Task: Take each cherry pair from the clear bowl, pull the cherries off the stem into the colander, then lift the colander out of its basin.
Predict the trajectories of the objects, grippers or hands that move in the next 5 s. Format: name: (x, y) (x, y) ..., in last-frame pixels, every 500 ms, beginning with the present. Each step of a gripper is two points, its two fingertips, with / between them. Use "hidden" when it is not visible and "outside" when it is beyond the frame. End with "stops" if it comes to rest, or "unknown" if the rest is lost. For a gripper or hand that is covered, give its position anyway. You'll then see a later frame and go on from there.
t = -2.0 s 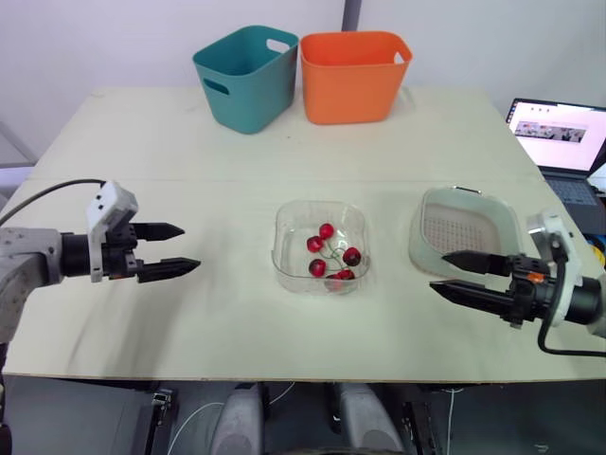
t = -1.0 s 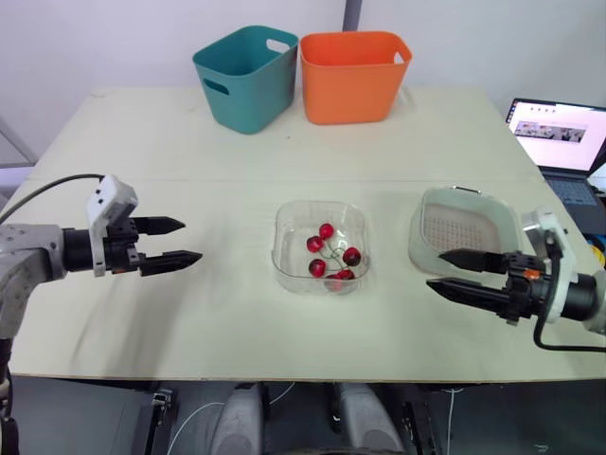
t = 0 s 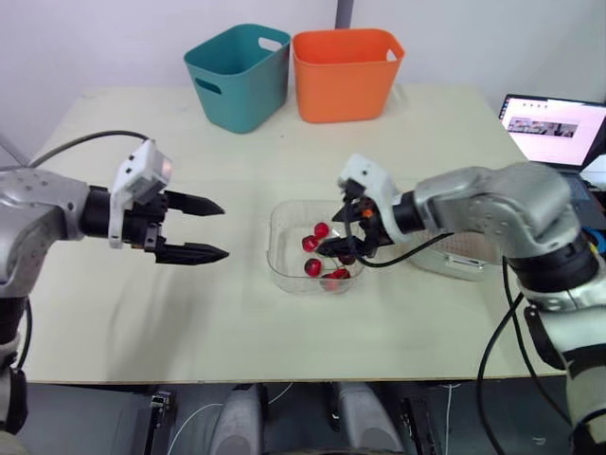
dark red cherry: (310, 244) (307, 244) (305, 244) (303, 244) (299, 246) (296, 246) (293, 246) (291, 246) (290, 246) (287, 245) (282, 245)
bright red cherry: (321, 230) (318, 230) (317, 230) (315, 230) (311, 230) (300, 230) (289, 230) (282, 230) (281, 230) (283, 231) (288, 231)
green cherry stem: (326, 248) (323, 248) (322, 248) hidden hidden hidden hidden (302, 241) hidden hidden hidden
left gripper: (225, 211)/(229, 254) (238, 210)/(245, 252) (232, 212)/(241, 254) (229, 215)/(238, 257) (230, 217)/(239, 258) (229, 215)/(238, 256) (229, 213)/(238, 254) (227, 215)/(235, 257) (226, 221)/(233, 263) stops
right gripper: (331, 219)/(315, 250) (328, 224)/(326, 252) (318, 231)/(315, 255) (309, 237)/(300, 259) (304, 237)/(294, 257) (307, 231)/(299, 252) (311, 225)/(304, 247) (302, 225)/(297, 242) (284, 235)/(280, 244) (283, 241)/(278, 250) (284, 241)/(280, 251)

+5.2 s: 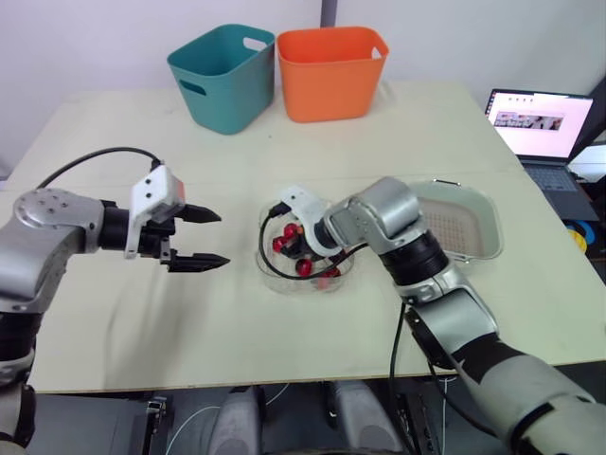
dark red cherry: (280, 245) (280, 244) (280, 244) (283, 240) (289, 219) (294, 194) (297, 177) (295, 177) (288, 165) (280, 144) (283, 139)
bright red cherry: (291, 231) hidden hidden (290, 225) (277, 204) (274, 184) (278, 173) (269, 168) (257, 155) (251, 142) (255, 137)
green cherry stem: hidden hidden hidden hidden hidden (298, 167) (299, 144) (294, 146) (287, 132) (278, 115) (281, 110)
left gripper: (222, 219)/(230, 261) (223, 216)/(231, 258) (223, 214)/(232, 255) (220, 208)/(230, 249) (215, 174)/(228, 209) (234, 128)/(242, 157) (289, 99)/(288, 123) (319, 118)/(323, 136) (311, 116)/(315, 121) (299, 97)/(303, 102) (302, 92)/(305, 96)
right gripper: (285, 242)/(280, 251) (276, 242)/(271, 250) (270, 242)/(265, 249) (274, 237)/(269, 247) (279, 213)/(282, 228) (286, 185)/(291, 202) (289, 165)/(292, 179) (285, 166)/(289, 178) (292, 149)/(297, 180) (317, 133)/(313, 176) (333, 147)/(310, 159)

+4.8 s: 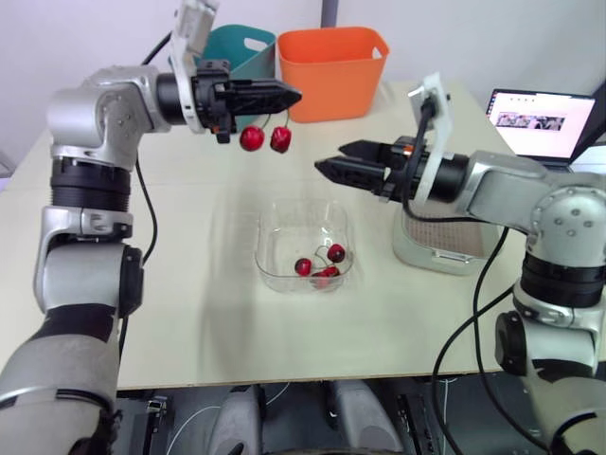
dark red cherry: (280, 139) (287, 138) (294, 144) (298, 143) (300, 142) (318, 159) (409, 190) (463, 218) (451, 229) (451, 229) hidden
bright red cherry: (252, 138) (259, 135) (263, 141) (266, 141) (266, 137) (264, 130) (257, 158) (255, 183) (251, 169) (252, 138) (260, 144)
green cherry stem: (277, 112) (286, 108) (291, 114) (293, 114) (293, 111) (287, 106) (278, 141) (277, 172) (273, 154) (274, 117) (283, 122)
left gripper: (299, 93)/(302, 97) (307, 90)/(310, 94) (312, 95)/(315, 99) (315, 93)/(318, 97) (315, 88)/(318, 92) (310, 80)/(313, 84) (300, 121)/(303, 125) (299, 158)/(301, 162) (295, 137)/(297, 141) (298, 93)/(301, 97) (307, 100)/(310, 103)
right gripper: (338, 149)/(314, 165) (325, 145)/(304, 151) (296, 133)/(278, 136) (290, 133)/(279, 138) (287, 135)/(280, 140) (305, 154)/(298, 159) (397, 187)/(389, 192) (455, 205)/(443, 210) (435, 166)/(404, 178) (325, 150)/(304, 156) (292, 149)/(273, 156)

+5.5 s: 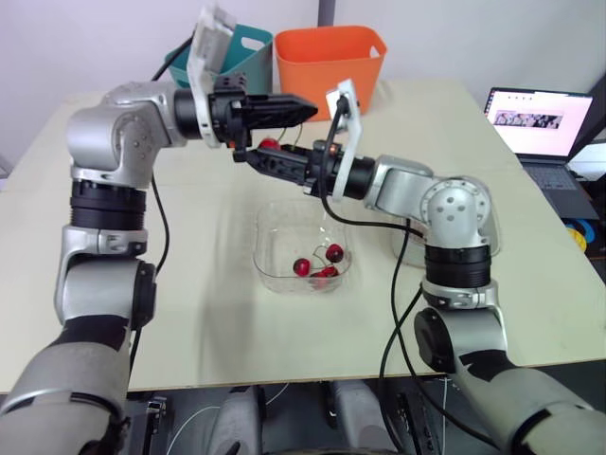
bright red cherry: (269, 149) (274, 146) (279, 180) (305, 180) (423, 192) (451, 210) hidden hidden hidden hidden hidden
green cherry stem: (292, 128) (294, 126) (283, 121) (278, 114) (271, 150) (266, 169) (219, 172) (164, 222) (149, 260) (145, 269) (144, 270)
left gripper: (315, 106)/(318, 110) (315, 104)/(318, 108) (307, 96)/(310, 100) (304, 86)/(307, 90) (294, 130)/(297, 134) (289, 153)/(292, 157) (238, 154)/(240, 157) (179, 203)/(181, 206) (154, 227)/(166, 231) (153, 215)/(176, 228) (194, 204)/(209, 235)
right gripper: (259, 149)/(243, 155) (259, 149)/(248, 153) (266, 185)/(257, 190) (293, 185)/(282, 190) (410, 194)/(399, 201) (460, 196)/(439, 210) (408, 175)/(382, 201) (326, 197)/(309, 237) (302, 218)/(287, 261) (321, 208)/(307, 249) (345, 203)/(337, 245)

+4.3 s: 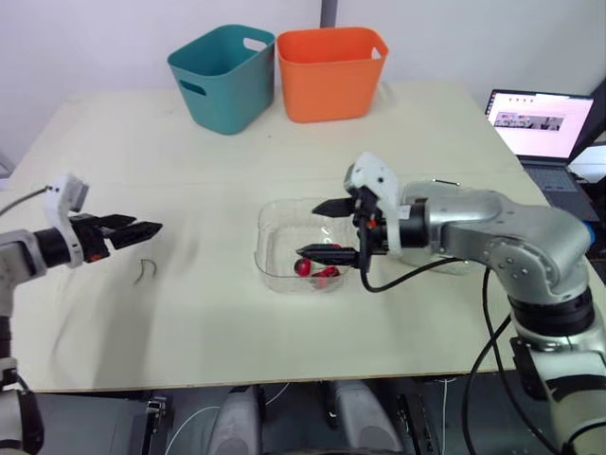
left gripper: (136, 219)/(163, 226) (178, 208)/(196, 232) (219, 197)/(229, 239) (225, 212)/(234, 254) (235, 211)/(245, 253) (237, 205)/(249, 247) (238, 204)/(249, 245) stops
right gripper: (312, 210)/(295, 251) (336, 205)/(325, 247) (360, 200)/(354, 243) (333, 224)/(327, 258) (324, 232)/(327, 259) (324, 236)/(331, 256) (325, 242)/(333, 258) (324, 248)/(334, 263) (322, 250)/(334, 263) (319, 249)/(332, 262) (317, 247)/(329, 261)

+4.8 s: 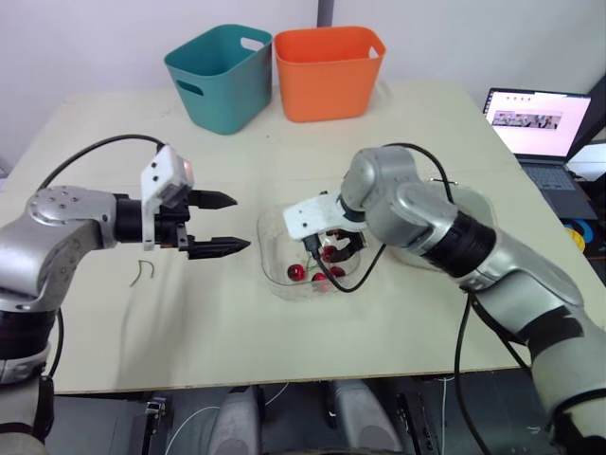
dark red cherry: (329, 253) (328, 253) (327, 252) (324, 233) hidden (322, 106) (320, 105) (319, 104) (317, 102) (315, 105) (307, 117)
red cherry: (295, 272) (294, 271) (292, 270) (289, 262) (326, 230) (298, 133) (295, 130) (291, 126) (288, 123) (283, 122) (274, 130)
green cherry stem: (310, 259) (308, 257) (307, 256) (306, 244) (312, 209) (301, 96) (302, 92) (304, 89) (305, 85) (301, 86) (294, 94)
small red cherry pair: (328, 276) (327, 275) (327, 274) (320, 261) (315, 242) stops
left gripper: (238, 202)/(251, 243) (238, 202)/(251, 243) (239, 202)/(252, 243) (240, 196)/(254, 236) (235, 191)/(249, 230) (216, 100)/(239, 131) (248, 88)/(265, 110) (281, 76)/(291, 90) (313, 64)/(317, 69) (311, 67)/(314, 71) (304, 77)/(307, 82)
right gripper: (317, 246)/(329, 262) (317, 248)/(329, 261) (317, 250)/(329, 260) (314, 231)/(327, 240) (321, 202)/(331, 209) (314, 100)/(310, 109) (314, 97)/(308, 107) (313, 95)/(306, 105) (312, 93)/(305, 102) (325, 92)/(304, 108) (342, 106)/(317, 119)

